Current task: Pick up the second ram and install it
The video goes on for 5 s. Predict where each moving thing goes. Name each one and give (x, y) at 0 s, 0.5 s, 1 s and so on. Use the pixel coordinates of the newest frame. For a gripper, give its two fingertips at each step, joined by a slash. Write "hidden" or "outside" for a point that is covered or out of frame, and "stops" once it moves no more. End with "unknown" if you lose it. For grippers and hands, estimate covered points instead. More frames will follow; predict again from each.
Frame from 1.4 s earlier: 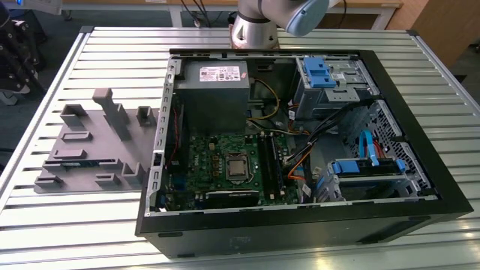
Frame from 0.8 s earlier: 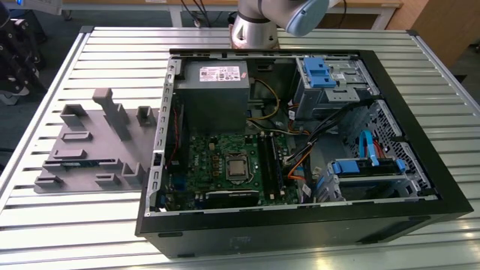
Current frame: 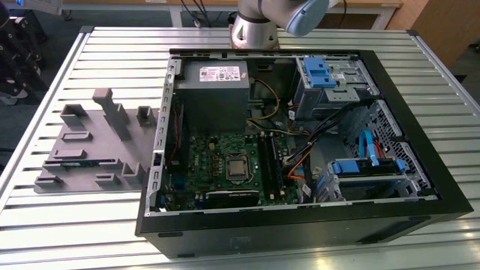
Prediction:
gripper: (46, 96)/(40, 109) (47, 97)/(41, 110) (47, 98)/(41, 110) (48, 99)/(42, 111) (48, 100)/(42, 112) (48, 100)/(42, 113) (48, 101)/(42, 114) (50, 105)/(44, 117) (51, 108)/(45, 120) stops

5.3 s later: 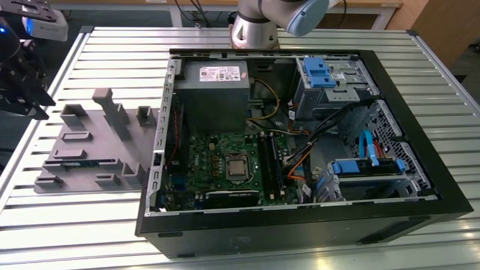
gripper: (53, 110)/(48, 123) (56, 114)/(50, 127) (58, 118)/(53, 131) (58, 120)/(53, 133) (59, 120)/(53, 133) (58, 121)/(53, 134) (59, 122)/(53, 135) stops

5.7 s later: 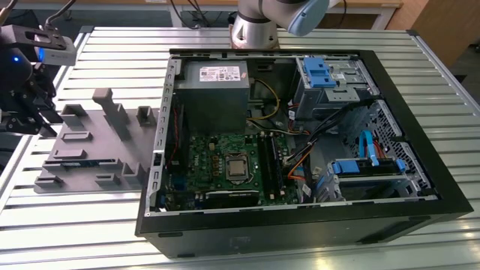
gripper: (61, 126)/(56, 139) (62, 128)/(57, 141) (62, 129)/(57, 141) (63, 129)/(58, 142) (63, 129)/(58, 142) (64, 131)/(59, 143) (65, 134)/(60, 146) (66, 136)/(61, 149) stops

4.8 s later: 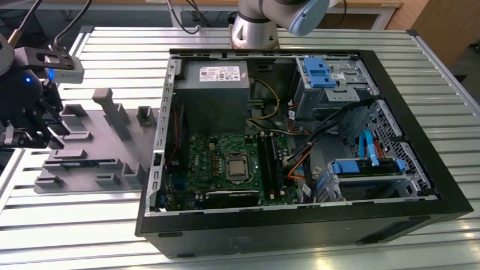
gripper: (67, 138)/(63, 151) (68, 139)/(63, 151) (69, 140)/(64, 153) (70, 143)/(66, 155) (72, 145)/(67, 158) (73, 148)/(68, 160) (73, 148)/(69, 161) (74, 149)/(69, 161) (74, 150)/(70, 163) stops

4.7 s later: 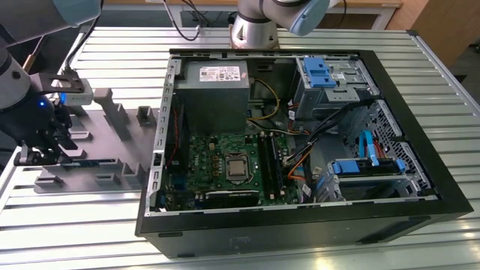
gripper: (75, 152)/(71, 164) (76, 154)/(72, 166) (78, 155)/(74, 168) (79, 157)/(75, 169) (80, 158)/(76, 170) (80, 158)/(76, 170) (81, 159)/(77, 171) (81, 160)/(78, 172) (81, 161)/(78, 170) stops

